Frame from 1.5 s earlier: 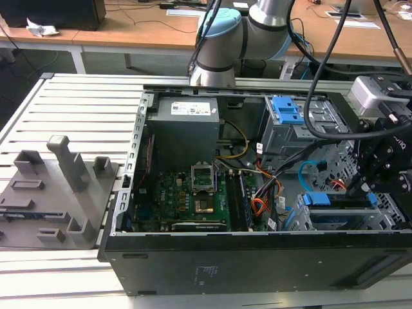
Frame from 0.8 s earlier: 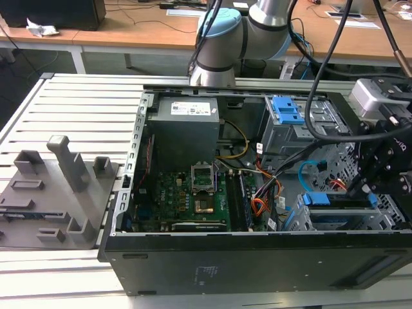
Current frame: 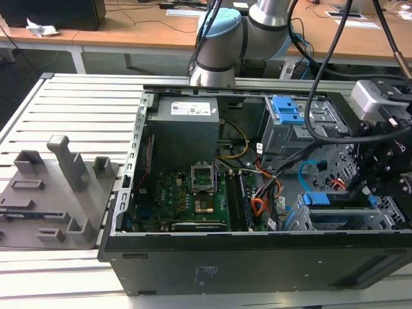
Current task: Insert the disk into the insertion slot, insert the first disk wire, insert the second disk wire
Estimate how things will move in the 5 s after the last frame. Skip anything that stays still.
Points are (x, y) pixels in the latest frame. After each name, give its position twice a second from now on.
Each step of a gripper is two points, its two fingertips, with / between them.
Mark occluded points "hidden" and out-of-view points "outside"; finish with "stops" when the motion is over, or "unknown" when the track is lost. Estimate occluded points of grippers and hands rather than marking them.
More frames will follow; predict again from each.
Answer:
gripper: (350, 190)/(354, 197) (358, 180)/(362, 188) (363, 174)/(368, 181) (365, 177)/(366, 178) (366, 177)/(366, 177) (366, 177)/(366, 177) (352, 177)/(353, 177) (341, 177)/(341, 178) (341, 177)/(341, 178) (341, 177)/(341, 178) (339, 173)/(343, 183)

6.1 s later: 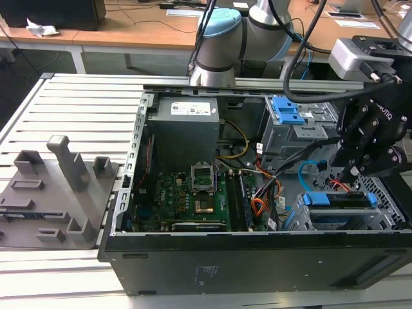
gripper: (335, 166)/(342, 180) (334, 166)/(344, 180) (334, 166)/(344, 180) (330, 159)/(340, 172) (319, 158)/(328, 171) (314, 160)/(323, 173) (313, 162)/(322, 174) (316, 167)/(319, 170) (317, 167)/(319, 170) (319, 173)/(322, 176) (322, 180)/(325, 183)

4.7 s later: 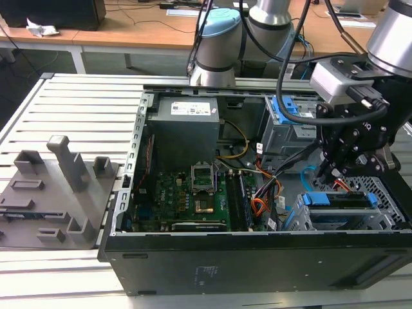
blue SATA cable with black plug: (310, 176) (311, 177) (312, 179) (314, 179) (315, 180) (316, 180) (317, 180) (318, 179) (320, 178) stops
gripper: (320, 176)/(323, 179) (323, 182)/(326, 185) (324, 184)/(327, 188) (326, 186)/(328, 190) (330, 189)/(333, 193) stops

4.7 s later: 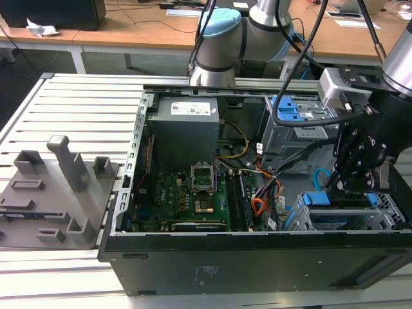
gripper: (330, 188)/(331, 192) (331, 188)/(331, 192) (332, 188)/(333, 192) (332, 188)/(333, 192) (334, 187)/(335, 190) (336, 187)/(338, 190) (338, 188)/(339, 191) (338, 189)/(339, 193) (338, 191)/(339, 194) (337, 192)/(339, 196) (336, 190)/(340, 198)

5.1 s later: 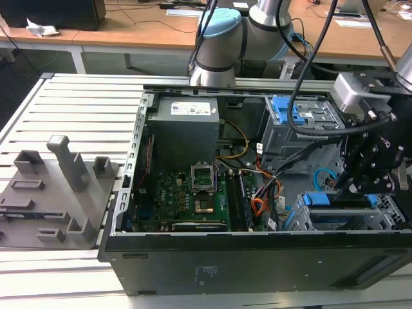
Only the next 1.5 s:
gripper: (338, 188)/(341, 196) (345, 178)/(349, 186) (348, 181)/(348, 181) (343, 181)/(343, 181)

